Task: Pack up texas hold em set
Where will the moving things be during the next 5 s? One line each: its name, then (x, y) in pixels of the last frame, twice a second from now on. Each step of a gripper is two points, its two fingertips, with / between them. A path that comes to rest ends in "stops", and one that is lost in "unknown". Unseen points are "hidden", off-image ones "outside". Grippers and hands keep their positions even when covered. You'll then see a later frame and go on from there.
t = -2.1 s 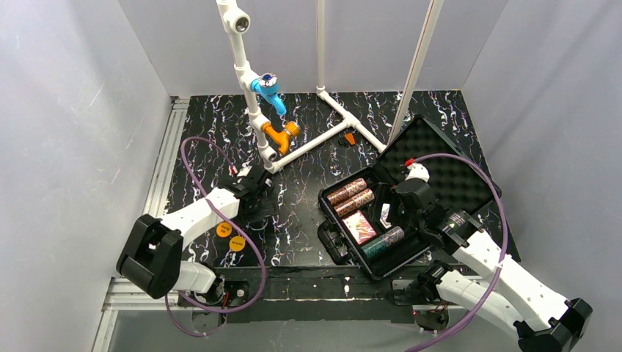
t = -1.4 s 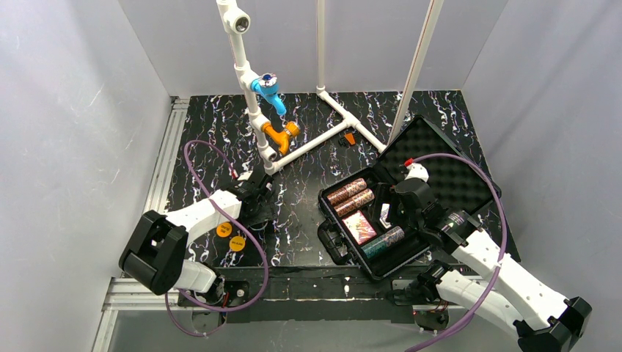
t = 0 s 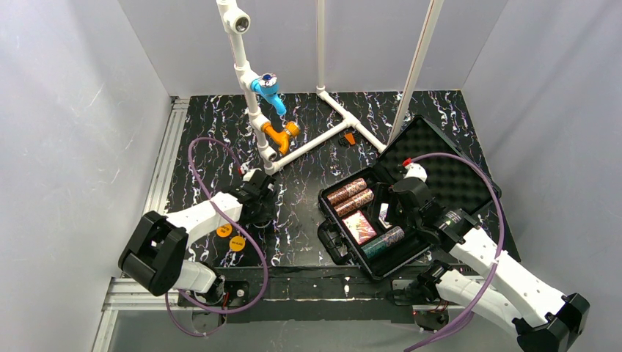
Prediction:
clear round dealer button: (261, 220) (263, 219) (265, 219) (267, 221) (273, 227) (278, 228) hidden hidden hidden hidden hidden
left gripper: (270, 215)/(254, 222) (272, 214)/(255, 221) (273, 213)/(257, 221) (276, 216)/(259, 223) (283, 224)/(267, 229) (295, 227)/(279, 232) (306, 230)/(292, 232) (319, 231)/(305, 231) (335, 227)/(322, 229) (354, 218)/(342, 223) (373, 207)/(360, 214)
right gripper: (376, 214)/(388, 222) (376, 214)/(388, 222) (376, 214)/(388, 222) (376, 214)/(388, 222) (377, 214)/(389, 221) (378, 211)/(392, 218) (382, 206)/(398, 214) (388, 205)/(404, 213) (396, 202)/(412, 211) (404, 200)/(420, 210) (411, 199)/(427, 210)

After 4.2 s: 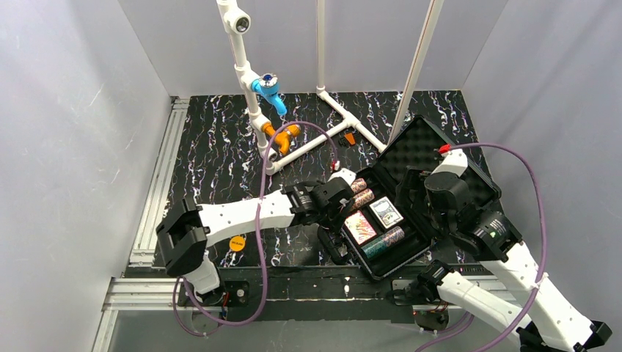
left gripper: (342, 226)/(329, 229) (361, 215)/(348, 220) (378, 208)/(365, 214) (391, 209)/(378, 216) (397, 210)/(383, 218) (397, 211)/(383, 218) (398, 211)/(383, 218) (397, 211)/(380, 221) (394, 210)/(376, 227) (392, 209)/(373, 232) (339, 204)/(353, 245)
right gripper: (399, 200)/(415, 210) (406, 200)/(422, 210) (412, 200)/(428, 211) stops

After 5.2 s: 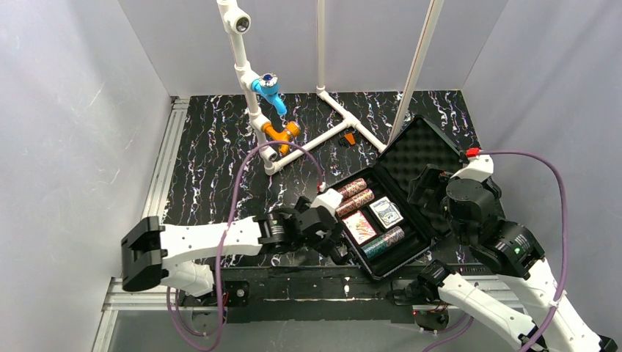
left gripper: (303, 201)/(340, 252) (262, 207)/(293, 252) (247, 202)/(263, 233) (248, 199)/(253, 224) (249, 196)/(244, 215) (248, 196)/(239, 214) (246, 196)/(235, 214) (246, 197)/(233, 214) (255, 199)/(243, 214) (265, 202)/(252, 216) (265, 202)/(252, 215)
right gripper: (410, 198)/(426, 210) (402, 196)/(418, 208) (398, 196)/(413, 207) stops

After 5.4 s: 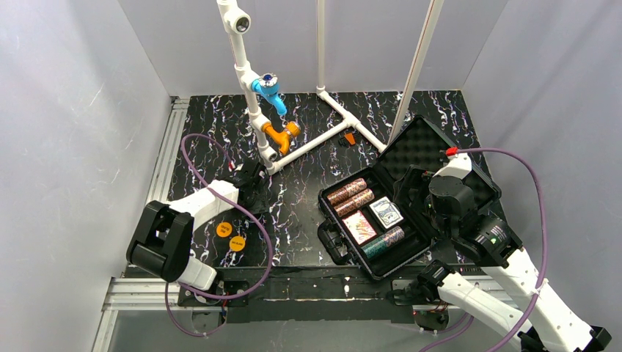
clear round dealer button: (256, 207) (256, 207) (256, 207) (253, 219) (251, 222) hidden hidden hidden hidden hidden hidden
left gripper: (265, 202)/(252, 214) (265, 201)/(252, 213) (265, 201)/(252, 213) (261, 212)/(246, 221) (260, 218)/(244, 226) (267, 226)/(251, 232) (282, 234)/(267, 237) (303, 240)/(289, 240) (333, 237)/(319, 240) (366, 227)/(353, 234) (371, 225)/(358, 233)

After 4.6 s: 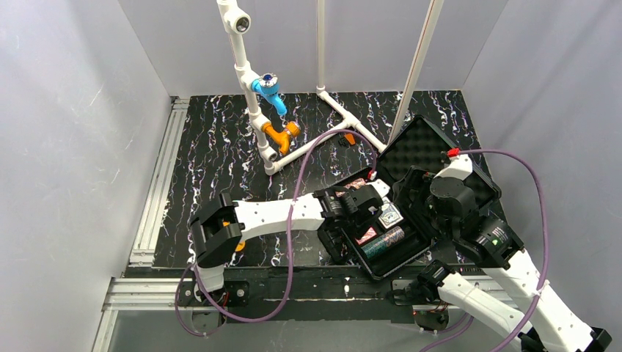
left gripper: (372, 226)/(359, 233) (371, 225)/(358, 233) (371, 225)/(358, 233) (373, 224)/(357, 234) (377, 223)/(356, 236) (371, 219)/(350, 241) (342, 215)/(327, 244) (309, 217)/(298, 248) (284, 221)/(277, 252) (269, 222)/(263, 251) (255, 210)/(248, 240)
right gripper: (396, 197)/(411, 209) (397, 198)/(413, 210) (398, 198)/(413, 210) (398, 198)/(413, 210) (398, 198)/(413, 210) (398, 198)/(413, 210) (393, 197)/(409, 209) (384, 195)/(401, 207) (376, 194)/(395, 205) (375, 195)/(394, 207) (376, 199)/(395, 209)

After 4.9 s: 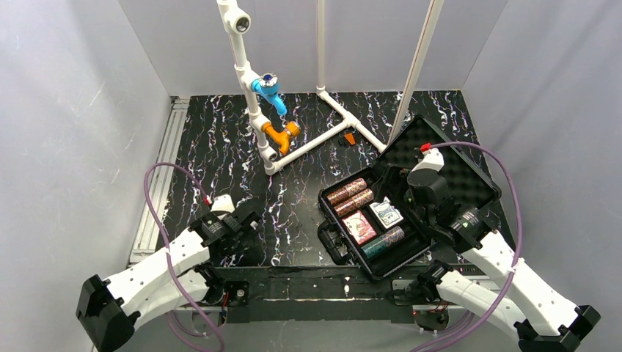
left gripper: (258, 210)/(247, 240) (243, 208)/(249, 237) (231, 205)/(238, 229) (229, 207)/(215, 229) (231, 212)/(212, 230) (230, 213)/(210, 231) (229, 214)/(209, 232) (229, 217)/(208, 232) (228, 218)/(208, 232) (233, 219)/(216, 233) (239, 220)/(224, 233)
right gripper: (376, 198)/(395, 208) (377, 202)/(397, 211) (379, 205)/(399, 213) (381, 208)/(401, 216) (382, 211)/(401, 219) stops

